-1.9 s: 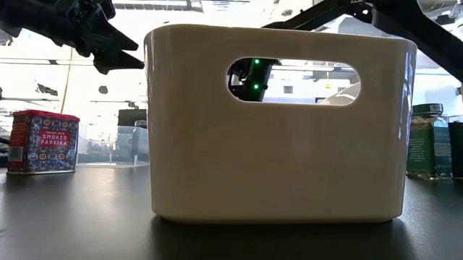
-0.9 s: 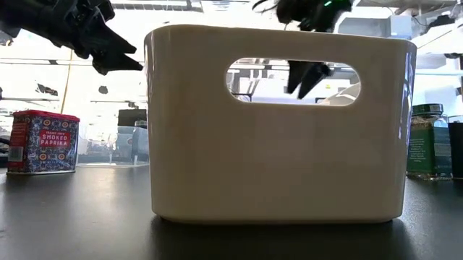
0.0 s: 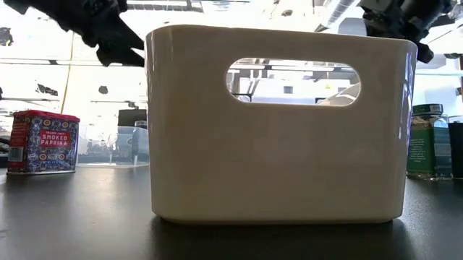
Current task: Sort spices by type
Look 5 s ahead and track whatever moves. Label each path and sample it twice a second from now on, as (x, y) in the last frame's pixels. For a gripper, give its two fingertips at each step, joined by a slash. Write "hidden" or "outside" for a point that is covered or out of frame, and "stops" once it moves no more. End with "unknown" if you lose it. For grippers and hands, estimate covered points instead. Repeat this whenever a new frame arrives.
robot's left gripper: (147, 63)/(145, 48) (152, 63)/(165, 47) (87, 49)/(119, 28) (10, 47)/(41, 34) outside outside outside outside outside outside outside
robot's right gripper: (349, 76)/(364, 88) (367, 58)/(375, 72) (372, 55)/(379, 69) (372, 54)/(378, 69) (369, 55)/(379, 71) (363, 62)/(375, 77) (363, 63)/(375, 77) (372, 70)/(383, 82) stops

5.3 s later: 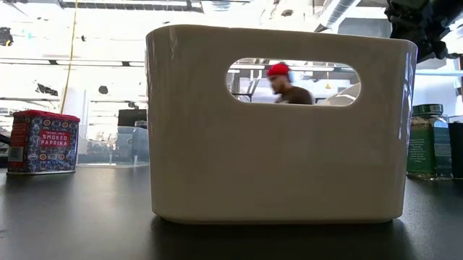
green-labelled glass spice jar: hidden hidden hidden hidden hidden hidden (17, 32) (84, 42) (111, 69) (114, 101) (117, 121)
robot's left gripper: outside outside outside outside outside outside (2, 13)/outside (98, 40)/(93, 24) (112, 73)/(107, 69) (113, 103)/(108, 99) (119, 120)/(113, 116)

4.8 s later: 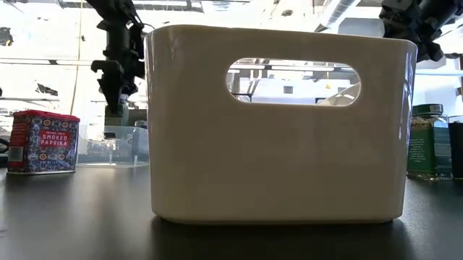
green-labelled glass spice jar: (116, 120) (118, 122) (120, 125) (115, 134) (119, 139) (118, 142) stops
robot's left gripper: (118, 115)/(112, 112) (120, 121)/(115, 119) (122, 122)/(115, 120) (116, 133)/(111, 132) (122, 134)/(117, 133) (119, 141)/(114, 141) stops

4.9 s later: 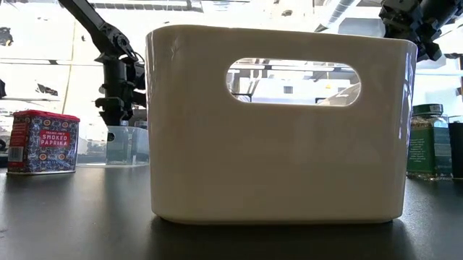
robot's left gripper: (122, 141)/(116, 140) (125, 133)/(119, 132) (127, 121)/(121, 121) (129, 92)/(129, 91) (148, 71)/(149, 58) (175, 52)/(175, 34) (184, 28)/outside (158, 15)/outside (140, 12)/outside stops
robot's right gripper: (367, 72)/(378, 84) (367, 72)/(378, 84) (367, 72)/(378, 84) (366, 72)/(379, 84) (363, 77)/(377, 89) (361, 87)/(374, 96) (356, 57)/(365, 70) (362, 43)/(375, 55) (364, 40)/(381, 55) (360, 36)/(382, 55) (424, 24)/(458, 47)

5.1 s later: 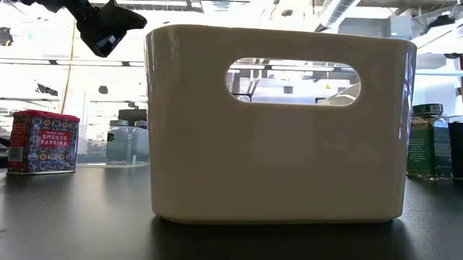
robot's left gripper: (140, 14)/outside (138, 19)/outside (139, 19)/outside (138, 19)/outside (138, 19)/outside (138, 19)/outside (138, 19)/outside (137, 18)/outside (136, 23)/outside stops

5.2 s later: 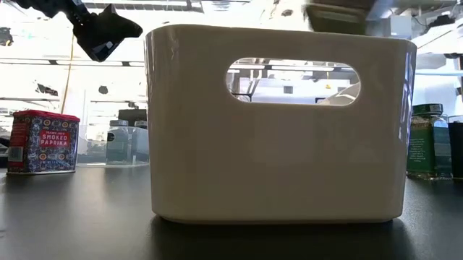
red-lidded smoked paprika tin: (347, 9) (265, 14) (250, 62) (257, 110) (251, 113) (259, 125) (265, 136) stops
robot's left gripper: (135, 23)/outside (117, 3)/outside outside outside outside outside outside outside outside outside (114, 20)/outside
robot's right gripper: outside/(369, 5) outside/(278, 13) (255, 52)/(254, 70) (258, 103)/(255, 112) (246, 100)/(245, 110) (262, 122)/(258, 127) (250, 121)/(250, 126) (246, 111)/(247, 119) (239, 45)/(250, 65) (311, 17)/(327, 40) (398, 31)/(414, 75)

